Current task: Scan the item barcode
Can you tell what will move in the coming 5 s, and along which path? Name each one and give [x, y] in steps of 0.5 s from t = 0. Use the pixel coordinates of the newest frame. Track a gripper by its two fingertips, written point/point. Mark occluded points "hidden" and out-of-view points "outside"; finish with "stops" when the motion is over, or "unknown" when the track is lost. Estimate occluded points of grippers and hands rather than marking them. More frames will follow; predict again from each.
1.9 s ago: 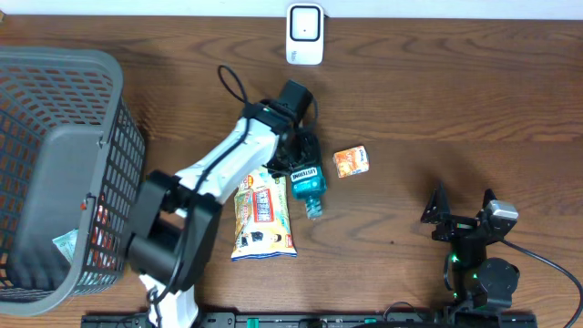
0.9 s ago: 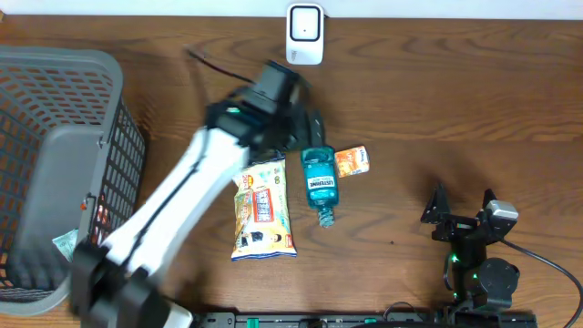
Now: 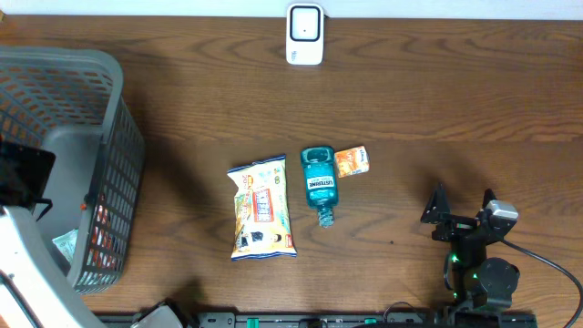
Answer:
red snack bar: [98, 230] [98, 230] hidden hidden hidden [236, 97] [342, 140] [386, 165] [387, 170] stops
robot's left gripper: [7, 228]/[29, 172] [62, 254]/[92, 219] [102, 243]/[113, 230] [77, 207]/[78, 206] [56, 105]/[58, 103] [291, 93]/[293, 93] [380, 142]/[381, 142] [375, 160]/[404, 157] [320, 102]/[355, 97] [118, 57]/[168, 29] [34, 187]/[66, 138]

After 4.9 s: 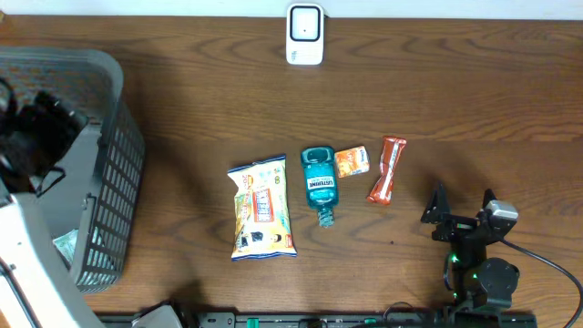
teal Listerine bottle: [320, 183] [320, 183] [320, 183] [320, 183] [320, 183] [320, 183] [320, 183] [320, 183] [319, 183] [312, 184] [301, 179]
mint green wipes packet: [75, 246] [75, 246] hidden hidden hidden [122, 98] [231, 103] [335, 149] [356, 194] [346, 205] [346, 204]
robot's left gripper: [34, 165]/[68, 117] [47, 250]/[78, 205] [58, 287]/[81, 242] [79, 273]/[87, 257] [79, 259]/[80, 256] [17, 118]/[19, 114] [240, 94]/[243, 93] [344, 150]/[347, 150] [360, 191]/[363, 192] [340, 198]/[346, 198] [312, 167]/[356, 167]

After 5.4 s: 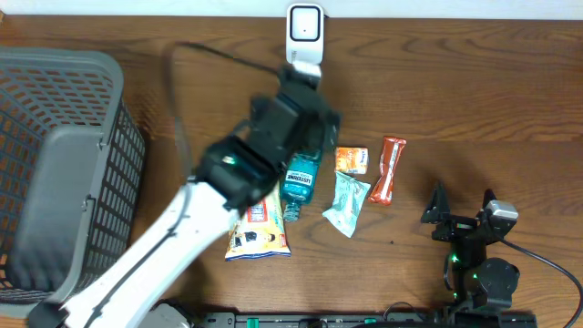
robot's left gripper: [275, 94]/[328, 105] outside outside outside/[56, 84] outside/[31, 187] outside outside outside outside/[61, 243] [131, 184]/[180, 184] [165, 210]/[205, 204]
robot's right gripper: [438, 182]/[484, 190] [438, 182]/[484, 190] [438, 182]/[484, 190] [438, 182]/[484, 190] [438, 182]/[484, 190] [438, 182]/[484, 190] [438, 182]/[484, 190] [436, 181]/[478, 189] [412, 188]/[432, 190] [390, 204]/[412, 195] [384, 210]/[408, 197]

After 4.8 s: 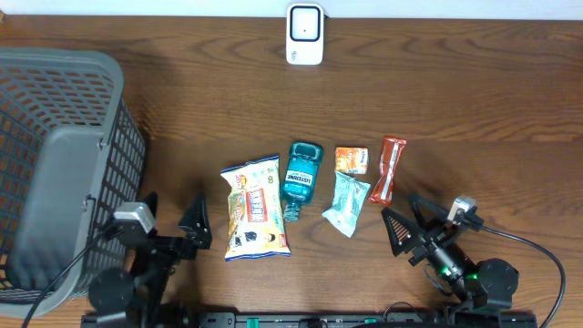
mint green wipes packet: [346, 204] [346, 204] [346, 204] [346, 204] [346, 204] [345, 201] [343, 198] [337, 194] [332, 190] [306, 172] [312, 182]
robot's left gripper: [153, 191]/[197, 188] [179, 246]/[216, 234] [180, 251]/[217, 239] stops
robot's right gripper: [385, 209]/[408, 197] [384, 209]/[405, 200] [396, 186]/[432, 198] [330, 186]/[371, 184] [324, 196]/[354, 195] [345, 205]/[345, 205] [342, 198]/[342, 198] [337, 183]/[338, 183] [338, 189]/[338, 189] [305, 167]/[305, 168] [313, 181]/[313, 181]

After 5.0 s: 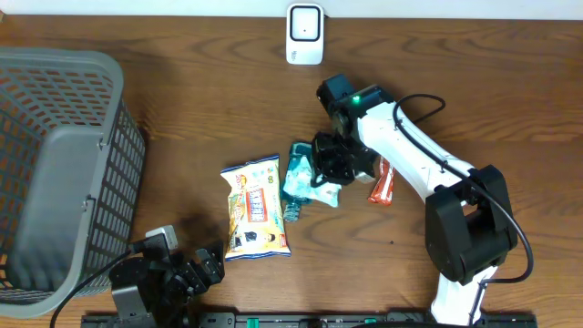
mint green wipes packet: [312, 182] [323, 179] [334, 176] [319, 140] [300, 99] [295, 50] [305, 36] [307, 33] [306, 37] [306, 45] [365, 73]
robot's right gripper: [313, 181]/[313, 181] [337, 181]/[337, 181] [344, 177]/[344, 177] [317, 134]/[317, 135] [295, 94]/[296, 94] [293, 51]/[293, 51] [301, 34]/[301, 34] [302, 32]/[302, 32] [304, 41]/[305, 41] [306, 46]/[306, 46] [324, 60]/[325, 60]

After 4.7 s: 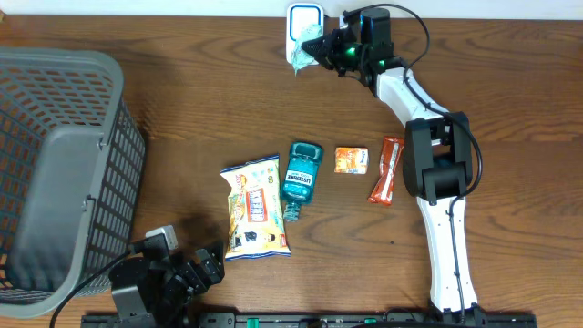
mint green wipes packet: [306, 48] [404, 89] [502, 130] [558, 163] [581, 186] hidden [581, 186] stops
robot's right gripper: [307, 48]/[307, 48] [374, 67]/[374, 68] [526, 103]/[526, 103] outside outside [492, 90]/[527, 122] [410, 139]/[410, 139] [406, 157]/[406, 157] [377, 136]/[380, 136] [357, 133]/[362, 132] [340, 146]/[354, 140]

